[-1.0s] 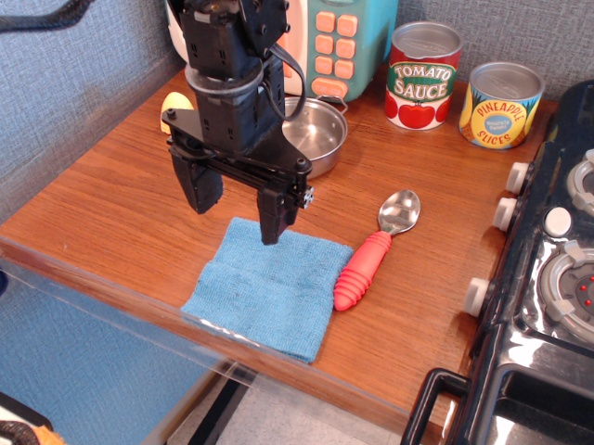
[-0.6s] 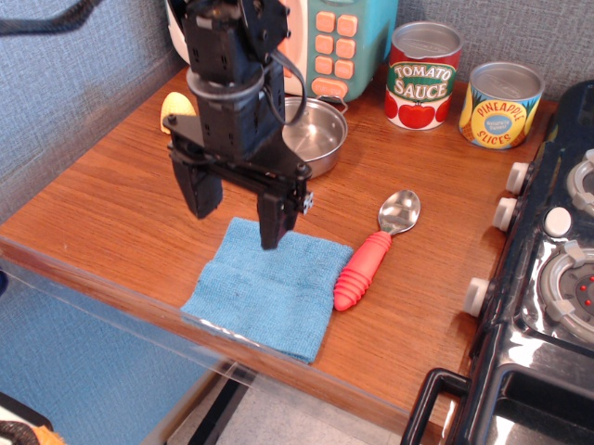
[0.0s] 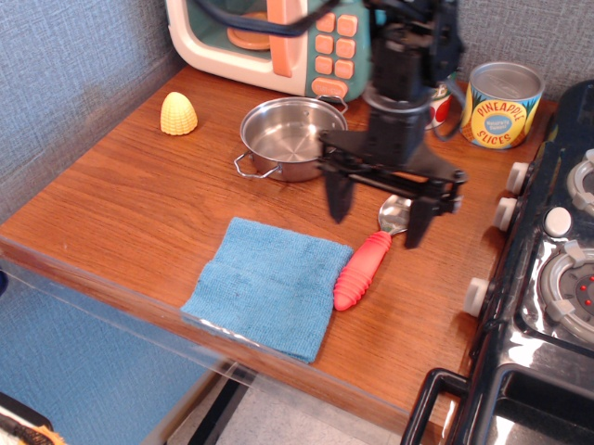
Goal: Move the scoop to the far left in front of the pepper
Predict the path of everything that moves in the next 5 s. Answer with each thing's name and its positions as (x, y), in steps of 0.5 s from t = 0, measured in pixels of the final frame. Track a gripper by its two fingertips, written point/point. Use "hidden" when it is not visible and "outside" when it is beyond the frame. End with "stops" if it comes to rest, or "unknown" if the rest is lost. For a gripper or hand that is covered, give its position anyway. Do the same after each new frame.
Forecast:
red-handled metal spoon: (376, 248) (376, 248) (376, 248) (377, 248) (381, 251) (373, 172) (228, 137) (171, 153) (114, 170) (114, 184) (114, 184)
black robot gripper: (338, 222)/(411, 247) (351, 227)/(420, 254) (336, 245)/(396, 273) (353, 250)/(397, 272) (366, 257)/(395, 268) (356, 174)/(388, 186) (216, 133)/(250, 146) (158, 153)/(187, 165) (100, 172)/(123, 184) (97, 186)/(124, 198) (80, 172)/(127, 190)

